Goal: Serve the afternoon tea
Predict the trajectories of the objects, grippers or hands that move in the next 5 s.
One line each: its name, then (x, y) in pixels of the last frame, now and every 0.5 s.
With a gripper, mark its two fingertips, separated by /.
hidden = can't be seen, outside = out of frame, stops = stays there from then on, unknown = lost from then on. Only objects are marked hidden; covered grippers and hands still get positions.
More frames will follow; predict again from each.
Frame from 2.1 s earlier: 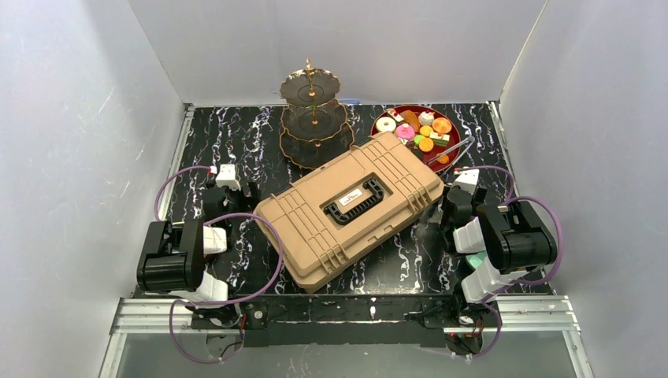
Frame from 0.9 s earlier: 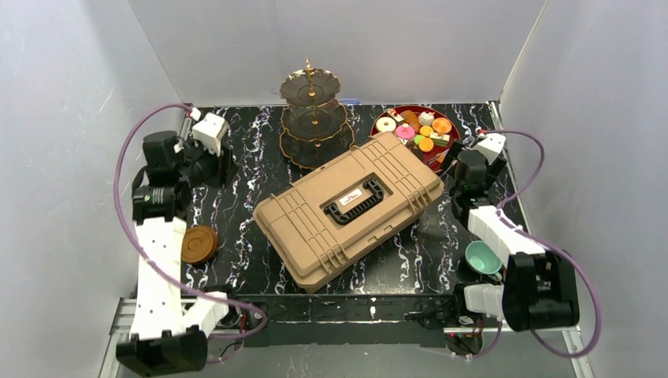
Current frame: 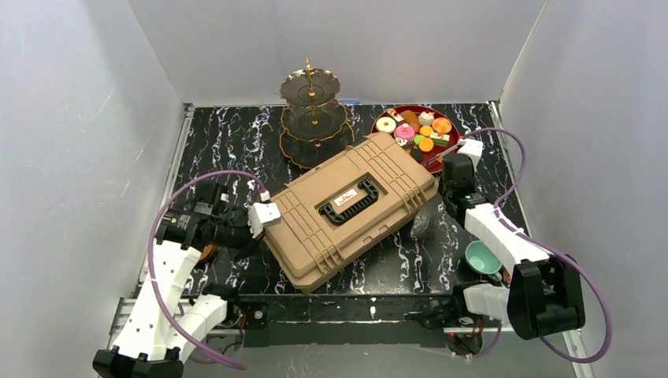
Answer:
tan hard case: (347, 210) (330, 199) (294, 186) (285, 183) (264, 172) (229, 151) (215, 141) stops
three-tier black and gold cake stand: (314, 120) (314, 120) (314, 120) (314, 120) (314, 120) (314, 120) (314, 120) (314, 120) (314, 120) (314, 120) (327, 128)
robot's left gripper: (264, 253)/(264, 253) (243, 216)/(243, 216) (236, 155)/(236, 155) (227, 151)/(227, 151) (240, 235)/(240, 235) (251, 227)/(251, 227) (254, 227)/(254, 227) (255, 223)/(255, 223) (252, 225)/(252, 225) (252, 224)/(252, 224) (254, 218)/(254, 218)
robot's right gripper: (450, 181)/(450, 181) (440, 186)/(440, 186) (382, 210)/(382, 210) (365, 217)/(365, 217) (332, 212)/(332, 212) (284, 190)/(284, 190) (274, 179)/(293, 170) (290, 86)/(322, 79) (297, 82)/(324, 75) (306, 74)/(311, 72) (323, 81)/(323, 81)

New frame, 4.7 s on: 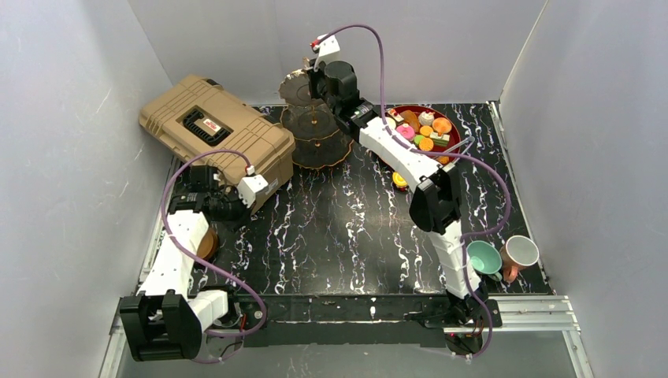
tan hard case: (216, 141) (216, 136) (217, 130) (217, 124) (217, 120) (216, 115) (215, 112) (216, 110) stops
three-tier black and gold cake stand: (314, 120) (335, 134) (344, 145) stops
robot's left gripper: (252, 222)/(252, 222) (258, 210)/(258, 210) (271, 191)/(271, 191) (274, 164)/(274, 164) (251, 187)/(251, 187) (257, 158)/(257, 158) (254, 148)/(254, 148) (253, 151)/(253, 151) (276, 135)/(276, 135) (252, 150)/(272, 168) (247, 165)/(271, 181)
robot's right gripper: (311, 73)/(311, 73) (333, 86)/(333, 86) (342, 93)/(342, 93) (337, 118)/(337, 118) (334, 127)/(334, 127) (326, 126)/(351, 116) (318, 103)/(351, 93) (319, 104)/(348, 96) (323, 101)/(352, 93) (328, 91)/(349, 87) (340, 89)/(340, 89)

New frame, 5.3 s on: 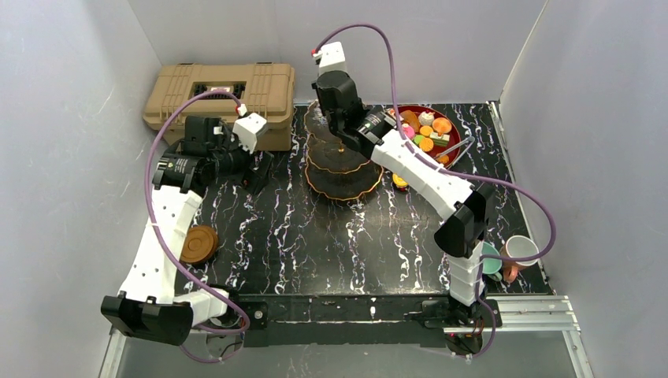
three-tier black and gold cake stand: (341, 149) (315, 174) (299, 187) (289, 191) stops
red round tray of pastries: (415, 140) (415, 140) (415, 140) (415, 140) (415, 140) (415, 140) (415, 140) (415, 140) (416, 140) (413, 150) (404, 173)
metal serving tongs: (447, 156) (447, 156) (447, 156) (447, 156) (447, 156) (447, 156) (447, 156) (447, 156) (447, 156) (444, 168) (433, 195)
yellow roll cake: (403, 179) (403, 179) (403, 179) (403, 179) (403, 179) (403, 179) (403, 179) (403, 179) (403, 179) (397, 189) (382, 214)
robot's left gripper: (245, 165)/(271, 181) (234, 169)/(262, 181) (211, 162)/(244, 166) (211, 163)/(244, 167) (211, 158)/(244, 162) (212, 154)/(245, 158) stops
robot's right gripper: (332, 91)/(332, 91) (292, 117)/(292, 117) (280, 130)/(281, 130) (271, 135)/(280, 132) (285, 127)/(319, 118) (365, 130)/(396, 128) (378, 153)/(391, 150) (374, 155)/(387, 151) (373, 156)/(383, 154) (375, 158)/(376, 158) (359, 185)/(359, 185)

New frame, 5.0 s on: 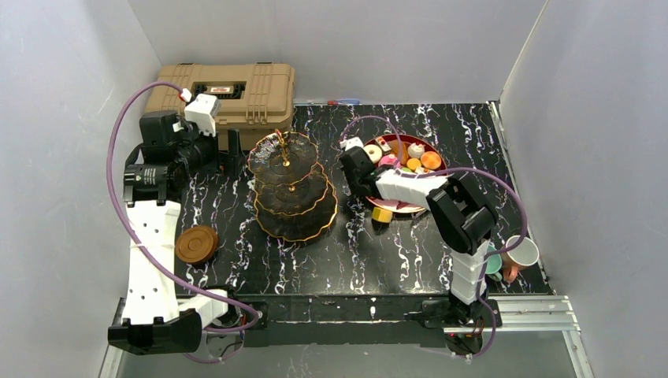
red round tray of pastries: (404, 173) (385, 194) (379, 200) stops
metal serving tongs: (433, 195) (416, 216) (412, 221) (411, 221) (411, 220) (411, 220) (422, 224) (422, 224) (422, 224) (421, 224) (426, 216)
yellow roll cake: (382, 214) (365, 242) (359, 251) stops
robot's left gripper: (215, 153)/(247, 158) (216, 154)/(248, 160) (219, 157)/(250, 163) (223, 159)/(253, 166) (229, 155)/(258, 168) (226, 152)/(256, 167) (244, 151)/(270, 172) (254, 158)/(278, 183) (254, 166)/(277, 191) (267, 182)/(287, 207) (279, 193)/(297, 219)
robot's right gripper: (358, 186)/(358, 186) (338, 207)/(338, 207) (328, 197)/(356, 191) (405, 174)/(436, 185) (433, 221)/(450, 229) (426, 216)/(441, 224) (430, 223)/(431, 224) (425, 207)/(440, 215) (419, 210)/(438, 222) (421, 212)/(431, 218) (429, 210)/(435, 214)

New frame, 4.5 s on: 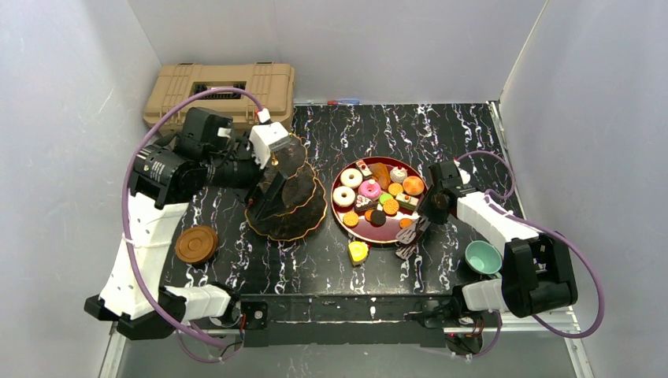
metal serving tongs: (421, 224) (427, 216) (422, 174) (398, 141) (376, 126) (367, 127) (357, 140) (354, 151) (356, 143) stops
robot's left gripper: (268, 182)/(288, 207) (280, 193)/(298, 219) (312, 194)/(324, 221) (355, 175)/(367, 198) (377, 156)/(392, 173) (379, 158)/(380, 159) (351, 178)/(351, 178) (340, 193)/(340, 193) (344, 176)/(344, 176) stops
robot's right gripper: (421, 213)/(430, 219) (430, 209)/(436, 213) (423, 168)/(429, 171) (403, 116)/(407, 119) (369, 124)/(373, 126) (365, 118)/(368, 120) (344, 145)/(357, 140) (361, 167)/(360, 147) (357, 150)/(358, 133) (349, 141)/(347, 133) (347, 139)/(345, 132)

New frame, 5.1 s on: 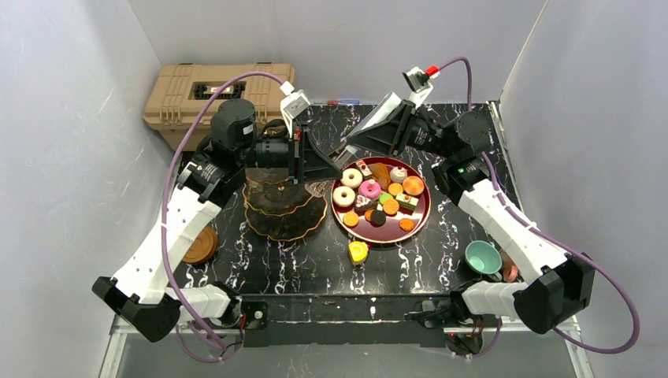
metal serving tongs: (356, 140) (366, 155) (376, 170) (388, 172) (390, 163) (377, 166) (370, 167) stops
robot's left gripper: (343, 176)/(343, 176) (329, 164)/(339, 183) (284, 140)/(309, 163) (238, 152)/(268, 160) (232, 164)/(263, 171) stops
robot's right gripper: (346, 138)/(345, 133) (345, 142)/(348, 139) (366, 161)/(374, 159) (382, 164)/(392, 162) (384, 154)/(395, 152) (371, 158)/(384, 155) (367, 158)/(382, 155) (366, 157)/(381, 155) (365, 158)/(382, 155) (365, 158)/(383, 156) (367, 163)/(384, 161)

